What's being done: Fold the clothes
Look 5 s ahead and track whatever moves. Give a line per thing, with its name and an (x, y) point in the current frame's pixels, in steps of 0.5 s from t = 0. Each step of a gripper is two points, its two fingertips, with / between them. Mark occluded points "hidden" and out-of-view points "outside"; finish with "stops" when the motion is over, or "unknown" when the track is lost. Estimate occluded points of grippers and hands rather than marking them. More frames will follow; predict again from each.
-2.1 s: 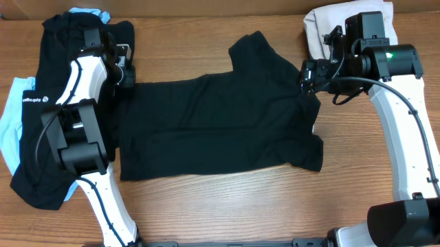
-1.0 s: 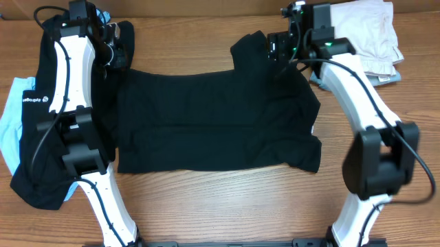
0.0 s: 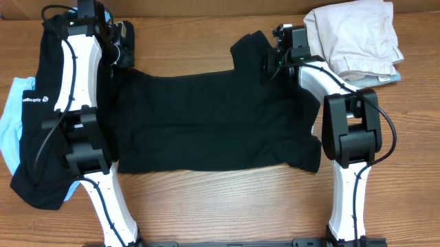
black T-shirt: (223, 117) (223, 118) (223, 118) (223, 118) (223, 118) (222, 117) (221, 115) (222, 117) (221, 127) (221, 137) (224, 139)
robot's left gripper: (130, 67)/(130, 67) (130, 67)/(130, 67) (130, 68)/(131, 68) (130, 68)/(131, 68) (130, 68)/(131, 68) (130, 68)/(131, 68) (122, 67)/(122, 67) (115, 74)/(115, 74) (109, 92)/(109, 92) (112, 114)/(113, 114) (108, 144)/(129, 141)
robot's right gripper: (266, 57)/(281, 56) (275, 65)/(279, 65) (266, 78)/(286, 80) (269, 42)/(292, 43) (269, 52)/(289, 53) (279, 53)/(280, 53) (288, 43)/(289, 43) (310, 53)/(310, 53) (319, 71)/(319, 71) (311, 124)/(311, 124) (297, 137)/(326, 142)

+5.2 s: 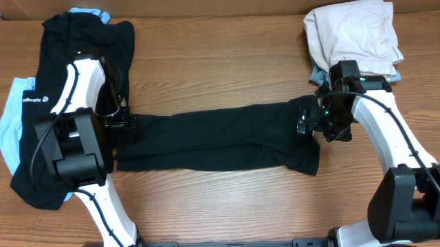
black T-shirt: (225, 139) (229, 139) (233, 139) (247, 141) stops
robot's left gripper: (102, 143)/(135, 139) (105, 134)/(137, 128) (109, 130)/(140, 124) (119, 123)/(149, 115) (147, 126)/(171, 122) (121, 124)/(152, 117) (129, 134)/(159, 127) (132, 130)/(161, 125) (113, 130)/(140, 118) (127, 116)/(153, 108) (143, 121)/(169, 119)
robot's right gripper: (296, 130)/(326, 136) (296, 129)/(319, 134) (302, 136)/(304, 137) (328, 144)/(331, 146) (320, 136)/(338, 151) (320, 134)/(343, 153) (326, 129)/(352, 148) stops

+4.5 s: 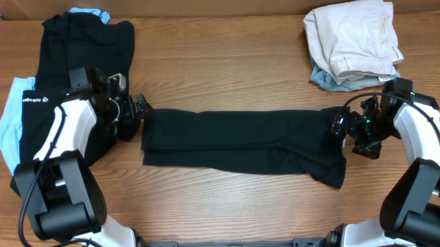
black T-shirt: (250, 142) (250, 142) (250, 142) (249, 142) (239, 140) (224, 136) (228, 136) (240, 138) (243, 139) stops
robot's left gripper: (127, 116)/(153, 108) (143, 121)/(169, 119) (145, 131)/(168, 129) (155, 132)/(158, 132) (154, 133)/(154, 133) (134, 102)/(135, 102) (175, 103)/(175, 103) (204, 116)/(205, 116) (219, 121)/(230, 123) (201, 115)/(232, 125) (198, 108)/(228, 120)
robot's right gripper: (327, 133)/(353, 150) (327, 132)/(353, 150) (327, 131)/(354, 148) (327, 130)/(354, 147) (324, 125)/(349, 143) (302, 121)/(319, 128) (299, 119)/(319, 127) (299, 119)/(319, 127) (299, 118)/(319, 127) (299, 119)/(319, 128) (293, 139)/(316, 150)

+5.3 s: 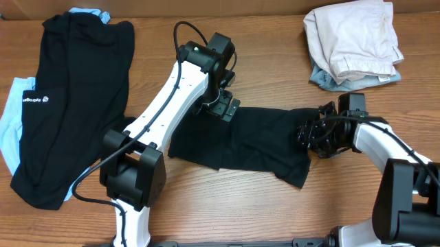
black T-shirt: (244, 139) (248, 139) (276, 137) (264, 134) (238, 132) (232, 131) (232, 130) (232, 130) (229, 132) stops
robot's left gripper: (198, 107)/(228, 119) (188, 104)/(220, 113) (132, 107)/(166, 105) (126, 106)/(159, 103) (133, 101)/(166, 98) (135, 100)/(168, 98) (136, 99)/(168, 97) (136, 99)/(169, 97) (136, 99)/(169, 97) (136, 97)/(169, 95) (118, 84)/(151, 80)
robot's right gripper: (291, 137)/(307, 147) (295, 148)/(296, 148) (336, 140)/(336, 140) (293, 118)/(293, 118) (228, 118)/(232, 118) (203, 136)/(220, 133) (236, 135)/(258, 134) (238, 145)/(245, 145) (193, 168)/(209, 164) (208, 125)/(227, 123) (197, 109)/(213, 106)

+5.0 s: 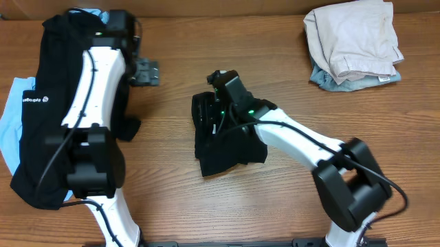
black T-shirt: (228, 132) (222, 134) (221, 133) (222, 133) (247, 124) (277, 113) (280, 111) (280, 111) (290, 91) (299, 71) (323, 49)
robot's left gripper: (118, 84)/(151, 80) (79, 86)/(111, 75) (82, 86)/(114, 75) (85, 88)/(116, 77) (85, 90)/(116, 78) (85, 91)/(116, 80) stops
robot's right gripper: (197, 109)/(213, 106) (165, 110)/(186, 104) (208, 126)/(237, 119) (223, 144)/(251, 138) (256, 122)/(285, 123) (249, 101)/(282, 97) (236, 120)/(264, 110) (246, 115)/(274, 106) (281, 108)/(290, 107) (285, 94)/(288, 93) (337, 26)/(339, 26)

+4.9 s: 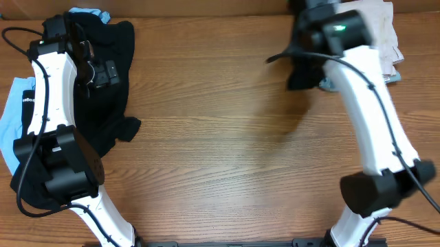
black T-shirt: (307, 55) (364, 29) (386, 22) (373, 25) (359, 28) (353, 29) stops
robot's right gripper: (323, 33)/(325, 33) outside outside (347, 22)/(349, 22) (307, 23)/(341, 22) outside outside outside outside (357, 67)/(420, 49) (317, 125)/(363, 108)

